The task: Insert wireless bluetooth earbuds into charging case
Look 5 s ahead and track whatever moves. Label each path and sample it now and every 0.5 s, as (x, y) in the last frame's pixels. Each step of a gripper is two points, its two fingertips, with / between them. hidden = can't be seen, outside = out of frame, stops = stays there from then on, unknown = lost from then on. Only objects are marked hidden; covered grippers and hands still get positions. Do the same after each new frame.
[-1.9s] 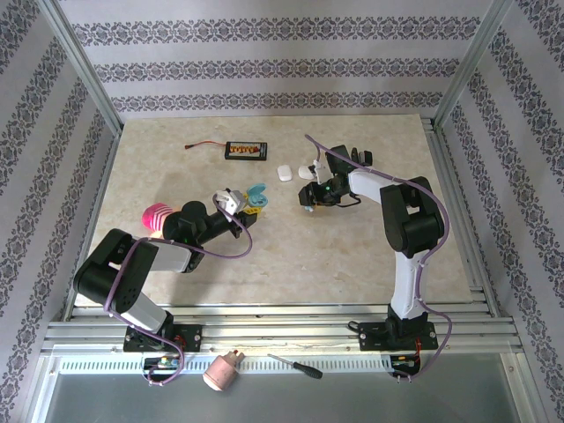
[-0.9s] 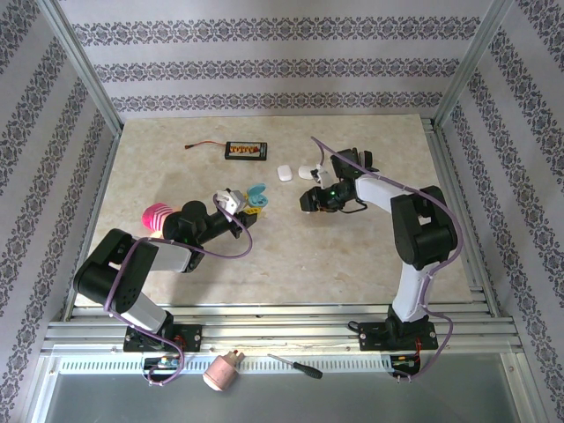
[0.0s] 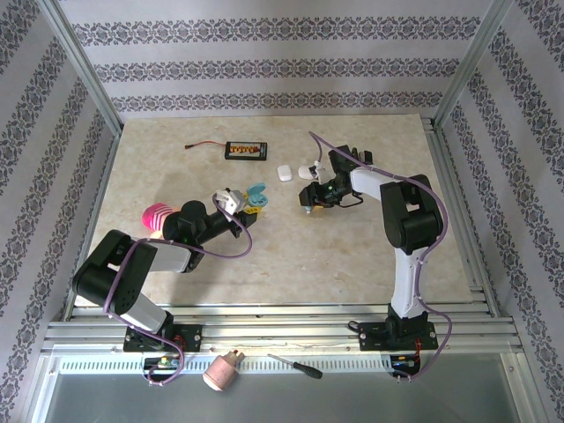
light blue charging case: (256, 196) (256, 195) (257, 194) (258, 193) (258, 192) (259, 192) (263, 191) (270, 189) (274, 194) stops
light blue earbud: (308, 210) (307, 212) (306, 213) (306, 214) (306, 215) (307, 216) (314, 218) (317, 221) (318, 221) (316, 214) (290, 204)
robot's left gripper: (255, 198)/(261, 206) (255, 198)/(261, 206) (256, 196)/(261, 203) (256, 196)/(262, 203) (256, 196)/(262, 203) (257, 196)/(262, 203) (260, 195)/(266, 202) (268, 192)/(273, 200) (272, 198)/(276, 205) stops
robot's right gripper: (298, 203)/(307, 204) (301, 206)/(307, 206) (301, 206)/(307, 207) (302, 208)/(306, 209) (302, 210)/(305, 211) (305, 210)/(308, 210) (313, 215)/(315, 215) (315, 214)/(318, 215) (316, 215)/(319, 215) (314, 207)/(317, 207) (287, 197)/(290, 196)

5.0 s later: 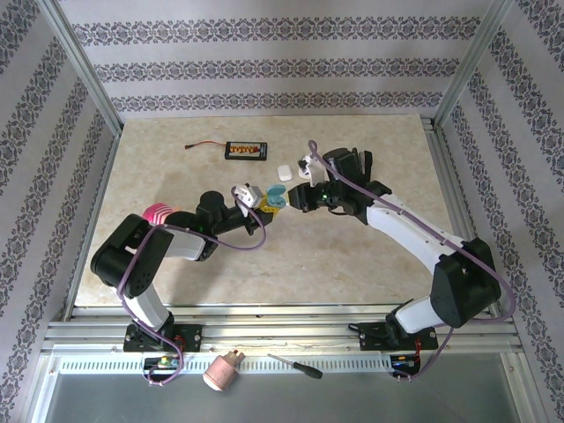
robot's left gripper: (274, 200)/(279, 208) (274, 199)/(278, 207) (275, 201)/(279, 208) (275, 200)/(279, 208) (275, 200)/(279, 207) (275, 199)/(279, 207) (275, 199)/(279, 207) (275, 198)/(279, 207) (275, 192)/(279, 201) (276, 186)/(280, 194) (274, 182)/(283, 199)
robot's right gripper: (287, 196)/(289, 195) (284, 196)/(287, 195) (283, 195)/(286, 194) (282, 194)/(285, 192) (280, 196)/(283, 194) (279, 199)/(290, 193) (283, 180)/(300, 178) (280, 182)/(295, 182) (288, 182)/(297, 190) (278, 181)/(278, 191) (280, 183)/(280, 187)

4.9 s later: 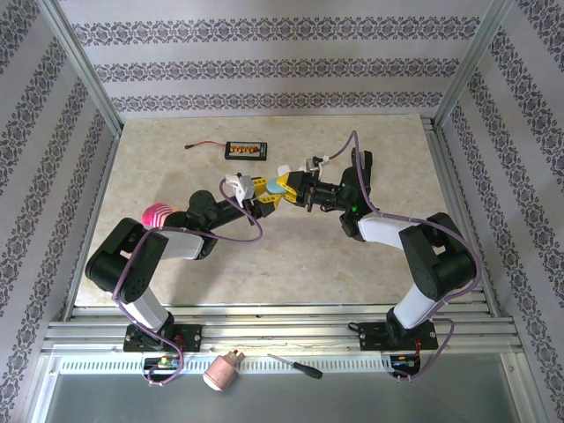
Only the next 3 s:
light blue charging case: (276, 186) (295, 200) (302, 208) (305, 209) stops
robot's left gripper: (275, 184)/(281, 195) (266, 191)/(280, 219) (261, 206)/(274, 233) (220, 182)/(246, 198) (172, 202)/(203, 206) (171, 192)/(201, 194) (171, 191)/(201, 193)
robot's right gripper: (278, 182)/(278, 187) (296, 191)/(298, 195) (300, 203)/(304, 207) (312, 190)/(331, 199) (356, 183)/(387, 182) (364, 194)/(394, 194) (364, 190)/(394, 190)

